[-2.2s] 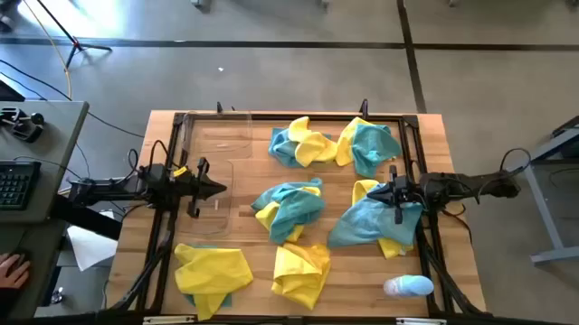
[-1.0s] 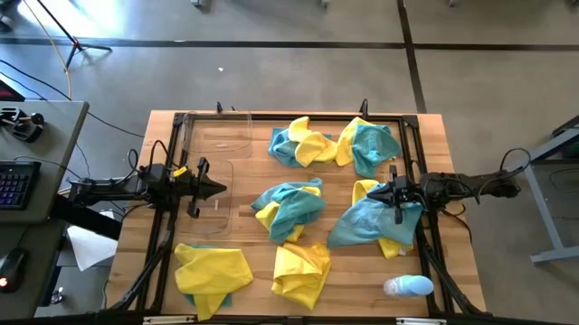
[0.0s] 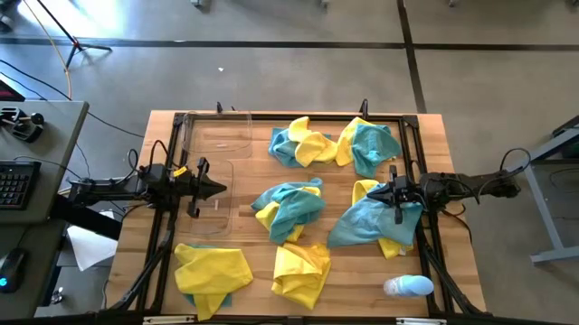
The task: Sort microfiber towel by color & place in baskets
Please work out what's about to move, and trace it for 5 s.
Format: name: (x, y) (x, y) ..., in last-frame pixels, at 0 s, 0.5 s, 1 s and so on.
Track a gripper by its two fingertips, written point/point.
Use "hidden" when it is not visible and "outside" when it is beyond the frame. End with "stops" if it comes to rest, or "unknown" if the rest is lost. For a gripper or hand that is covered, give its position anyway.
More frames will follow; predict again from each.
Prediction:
light blue microfiber towel: (376, 219) (376, 219) (376, 219) (376, 219) (376, 219) (376, 219) (376, 219) (376, 219) (376, 218) (376, 215) (370, 198)
yellow microfiber towel: (380, 218) (380, 218) (380, 218) (380, 218) (380, 218) (380, 218) (380, 218) (380, 218) (379, 217) (376, 214) (363, 199)
robot's left gripper: (227, 189)/(227, 189) (227, 189)/(227, 189) (227, 189)/(227, 189) (227, 189)/(227, 189) (227, 189)/(227, 189) (227, 189)/(227, 189) (227, 189)/(227, 189) (227, 189)/(227, 189) (223, 185)/(223, 185) (218, 167)/(218, 167) (234, 158)/(234, 158)
robot's right gripper: (367, 196)/(367, 196) (367, 196)/(367, 196) (367, 190)/(367, 190) (363, 174)/(363, 174) (365, 169)/(365, 169) (373, 202)/(381, 200) (375, 213)/(387, 210) (375, 215)/(387, 212) (375, 211)/(383, 209) (380, 207)/(380, 207) (376, 183)/(377, 183)

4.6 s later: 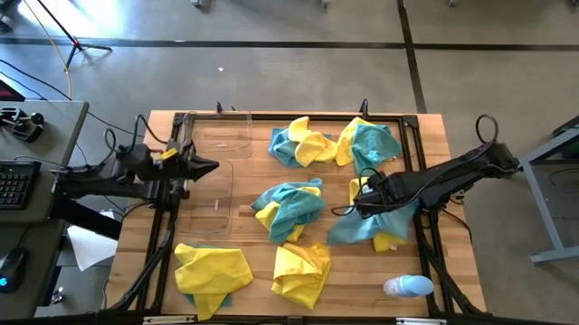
light blue microfiber towel: (375, 215) (368, 194) (367, 199) (366, 204) stops
yellow microfiber towel: (375, 213) (360, 195) (360, 200) (360, 204) stops
robot's left gripper: (221, 165)/(221, 165) (237, 158)/(237, 158) (243, 159)/(243, 160) stops
robot's right gripper: (380, 203)/(381, 203) (375, 182)/(375, 182) (376, 189)/(376, 189) (372, 203)/(373, 203) (374, 205)/(374, 205) (373, 205)/(375, 204) (373, 205)/(375, 204) (375, 201)/(375, 201) stops

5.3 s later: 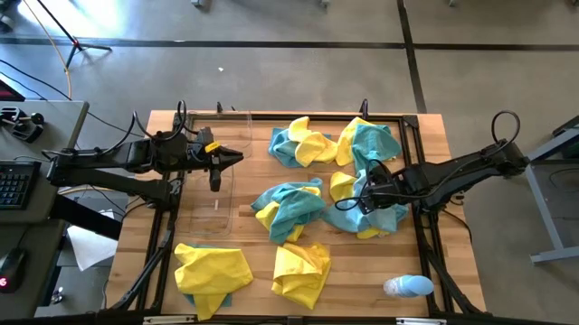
light blue microfiber towel: (365, 207) (365, 207) (363, 199) (359, 179) (352, 169) (331, 170) (319, 166) (306, 162) (308, 170) (308, 177) (305, 184)
robot's left gripper: (243, 155)/(243, 157) (243, 155)/(243, 157) (243, 155)/(243, 157) (243, 155)/(243, 157) (243, 136)/(243, 139) (245, 140)/(247, 150) (264, 132)/(267, 144) (284, 125)/(289, 136) (291, 130)/(295, 140) (296, 136)/(299, 148) (298, 148)/(300, 160)
robot's right gripper: (370, 198)/(375, 196) (372, 201)/(375, 200) (366, 190)/(366, 190) (362, 162)/(362, 162) (351, 152)/(351, 152) (331, 160)/(331, 160) (308, 152)/(308, 152) (308, 148)/(308, 148) (307, 155)/(307, 155) (306, 164)/(306, 164) (299, 167)/(299, 167)

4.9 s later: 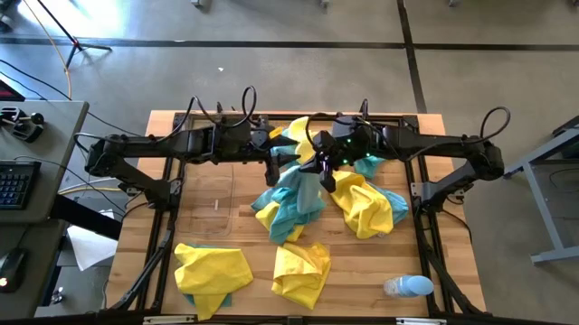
light blue microfiber towel: (306, 185) (303, 181) (307, 174) (299, 168) (242, 116) (218, 122) (219, 134) (220, 139) stops
robot's left gripper: (297, 144)/(300, 156) (296, 154)/(298, 166) (300, 152)/(302, 165) (299, 151)/(299, 152) (232, 97)/(232, 97) (213, 108)/(213, 108) (216, 123)/(216, 123) (218, 131)/(223, 133) (212, 117)/(220, 120) (214, 122)/(220, 123) (218, 138)/(218, 138)
robot's right gripper: (301, 169)/(301, 169) (301, 159)/(301, 159) (305, 152)/(305, 152) (310, 151)/(310, 149) (318, 148)/(323, 142) (315, 147)/(321, 143) (310, 152)/(316, 149) (310, 152)/(317, 148) (326, 161)/(333, 156) (323, 176)/(329, 172) (321, 175)/(327, 171)

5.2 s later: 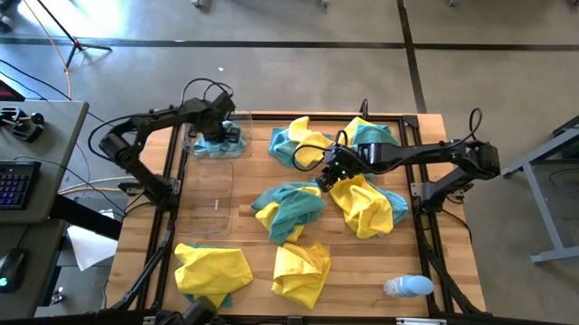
robot's left gripper: (220, 142)/(220, 142) (221, 137)/(221, 137) (212, 124)/(212, 124) (216, 135)/(216, 135) (225, 143)/(230, 144) (219, 130)/(225, 131) (231, 143)/(237, 145) (247, 174)/(253, 177) (241, 219)/(249, 221) (218, 265)/(226, 265) (203, 260)/(211, 261)

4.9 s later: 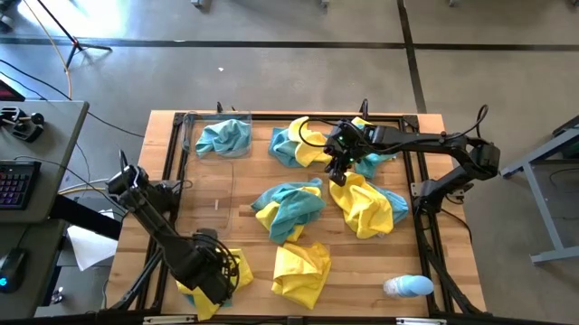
yellow microfiber towel: (212, 275) (212, 275) (212, 275) (212, 274) (211, 264) (209, 215) (206, 176) (202, 181) (211, 203) (214, 206) (214, 207)
robot's left gripper: (204, 260)/(213, 261) (204, 265)/(212, 267) (208, 266)/(209, 266) (200, 261)/(200, 261) (220, 228)/(220, 228) (214, 184)/(214, 184) (188, 152)/(188, 152) (187, 163)/(187, 163) (205, 192)/(205, 192) (209, 192)/(209, 192) (217, 206)/(217, 206)
robot's right gripper: (325, 172)/(326, 171) (325, 172)/(326, 171) (325, 172)/(326, 171) (325, 172)/(326, 171) (325, 172)/(325, 170) (324, 171)/(325, 170) (323, 167)/(324, 166) (319, 163)/(320, 162) (318, 162)/(319, 161) (318, 162)/(319, 161) (317, 167)/(317, 166)

